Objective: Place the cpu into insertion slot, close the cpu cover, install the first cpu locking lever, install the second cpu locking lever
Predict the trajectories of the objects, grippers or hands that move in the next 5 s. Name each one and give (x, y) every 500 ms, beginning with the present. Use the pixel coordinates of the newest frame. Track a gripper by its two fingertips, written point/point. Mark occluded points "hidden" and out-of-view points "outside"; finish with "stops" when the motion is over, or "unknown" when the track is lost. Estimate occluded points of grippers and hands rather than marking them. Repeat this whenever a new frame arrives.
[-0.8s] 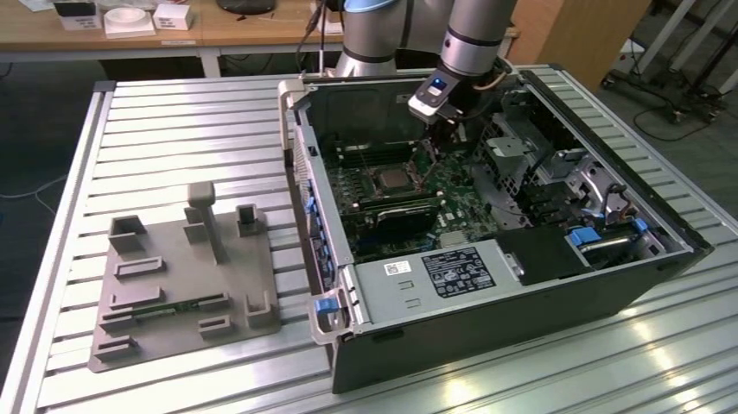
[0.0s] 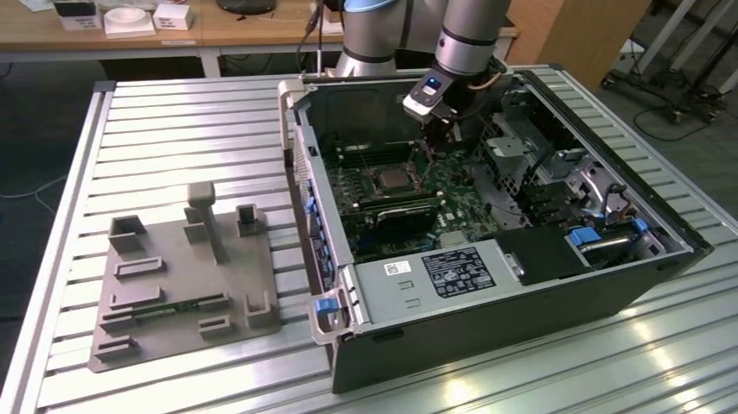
metal cpu locking lever: (427, 171) (425, 171) (423, 170) (420, 170) (417, 170) (414, 171) (409, 173) (405, 175) (401, 179) stops
gripper: (429, 164)/(429, 164) (426, 164)/(426, 163) (424, 163)/(424, 163) (422, 164)/(422, 164) (410, 166)/(410, 166) (404, 168)/(404, 168) (397, 170)/(397, 169) (388, 171)/(388, 171) (381, 174)/(381, 174) stops

